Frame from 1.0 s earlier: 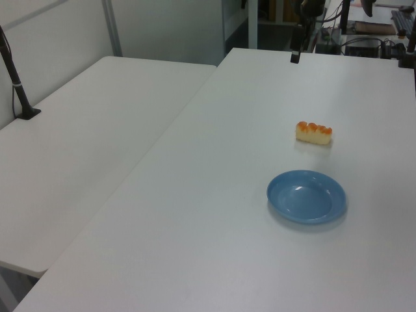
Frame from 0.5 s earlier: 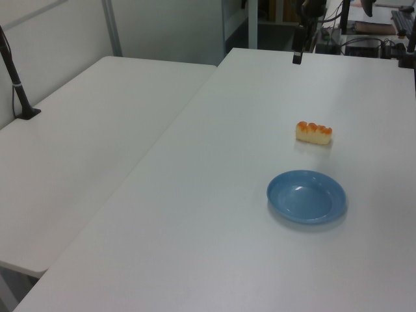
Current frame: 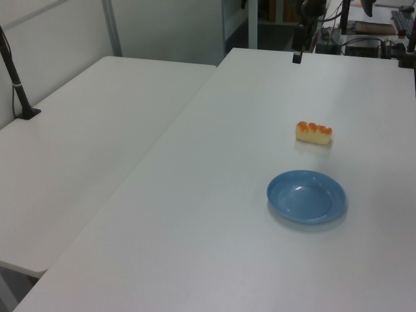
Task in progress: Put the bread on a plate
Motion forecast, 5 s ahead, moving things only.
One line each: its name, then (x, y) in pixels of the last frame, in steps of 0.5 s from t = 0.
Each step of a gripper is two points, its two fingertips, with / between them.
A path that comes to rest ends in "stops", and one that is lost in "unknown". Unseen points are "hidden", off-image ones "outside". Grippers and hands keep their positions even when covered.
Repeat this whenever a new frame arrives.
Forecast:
bread roll with orange top: (313, 133) (313, 133) (313, 133) (313, 133) (313, 133) (313, 133) (313, 133) (315, 123) (310, 131) (311, 154) (310, 180)
gripper: (305, 51)/(297, 63) (310, 45)/(300, 57) (319, 61)/(316, 73) (322, 87)/(319, 98) (319, 106)/(316, 119) (317, 119)/(315, 133) (315, 129)/(313, 136) (318, 114)/(318, 120) (311, 124)/(311, 131) (309, 145)/(310, 155) (308, 170)/(307, 188)

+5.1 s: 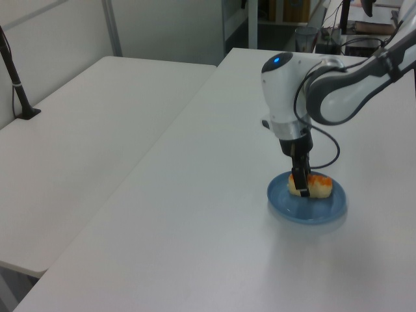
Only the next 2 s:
gripper: (307, 173)/(305, 194) (313, 152)/(311, 172) (323, 85)/(320, 99) (325, 48)/(318, 59) (314, 46)/(307, 57)

